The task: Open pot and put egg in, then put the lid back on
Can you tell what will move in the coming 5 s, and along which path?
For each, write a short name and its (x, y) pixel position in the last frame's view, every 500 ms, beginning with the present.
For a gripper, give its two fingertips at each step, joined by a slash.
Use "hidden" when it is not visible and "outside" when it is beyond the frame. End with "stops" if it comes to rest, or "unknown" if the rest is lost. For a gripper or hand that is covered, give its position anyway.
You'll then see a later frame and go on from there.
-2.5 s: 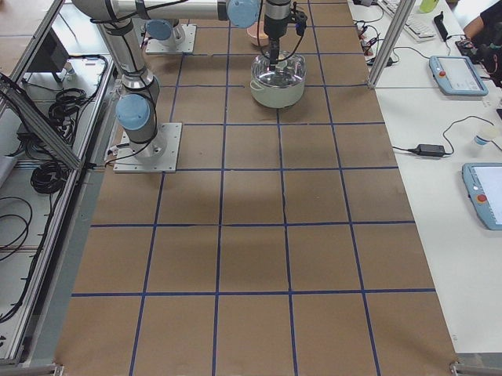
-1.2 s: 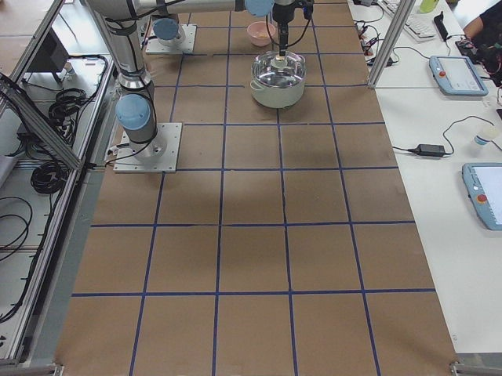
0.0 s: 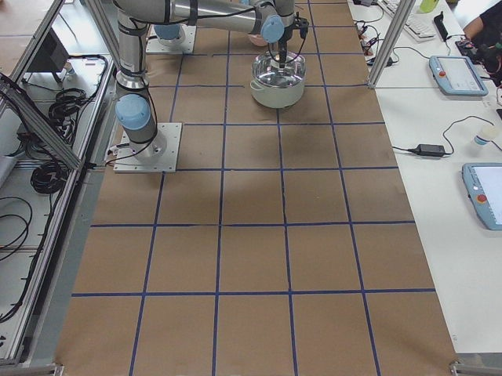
robot's left gripper: (262, 20)/(259, 30) (262, 23)/(259, 32) (264, 26)/(261, 35) (266, 28)/(263, 38) (266, 29)/(264, 38) (267, 31)/(264, 40) (266, 32)/(264, 41) (266, 32)/(263, 41) (265, 33)/(262, 41) stops
robot's right gripper: (282, 54)/(282, 67) (279, 53)/(280, 65) (280, 56)/(280, 63) (282, 46)/(283, 54) (284, 47)/(284, 55) (282, 54)/(282, 62) (283, 60)/(283, 69) (283, 62)/(283, 70) (283, 61)/(282, 70) stops

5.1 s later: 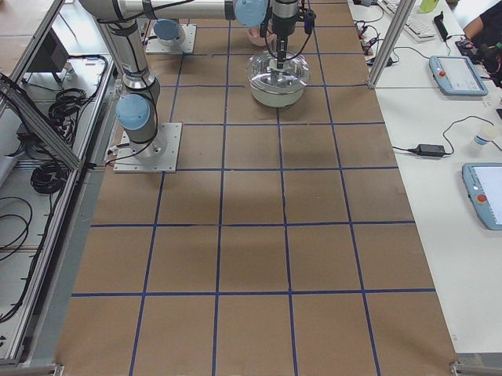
robot's left gripper: (264, 36)/(263, 41) (264, 34)/(263, 39) (269, 25)/(268, 29) (275, 19)/(274, 24) (280, 22)/(279, 28) (279, 35)/(278, 40) (278, 50)/(277, 55) (278, 55)/(277, 61) (278, 59)/(277, 64) (278, 56)/(277, 63) (282, 38)/(281, 47)

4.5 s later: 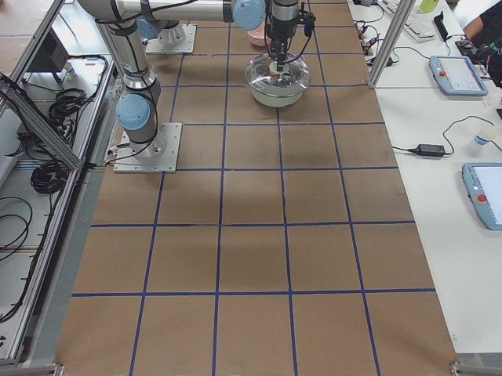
glass pot lid: (278, 74) (278, 71) (276, 61) (274, 53) (274, 53) (275, 54) (275, 56) stops
robot's left gripper: (278, 56)/(277, 63) (282, 38)/(281, 47) (274, 4)/(275, 13) outside outside stops
robot's right gripper: (280, 61)/(280, 70) (280, 58)/(280, 67) (277, 49)/(278, 58) (274, 40)/(275, 48) (277, 45)/(277, 52) (278, 46)/(279, 54) (276, 44)/(277, 52) (276, 45)/(277, 52) (276, 46)/(278, 54) stops

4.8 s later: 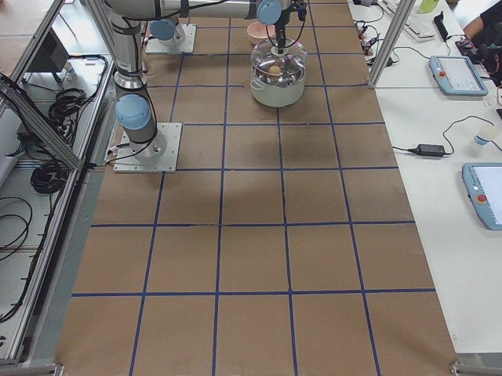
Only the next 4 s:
glass pot lid: (279, 56) (278, 58) (277, 60) (278, 61) (279, 63) (279, 66) stops
robot's right gripper: (279, 45)/(281, 53) (278, 47)/(280, 54) (277, 49)/(278, 56) (277, 49)/(279, 57) (280, 50)/(281, 58) (281, 51)/(282, 60) (284, 49)/(286, 59) (287, 55)/(286, 67) (277, 55)/(276, 69)

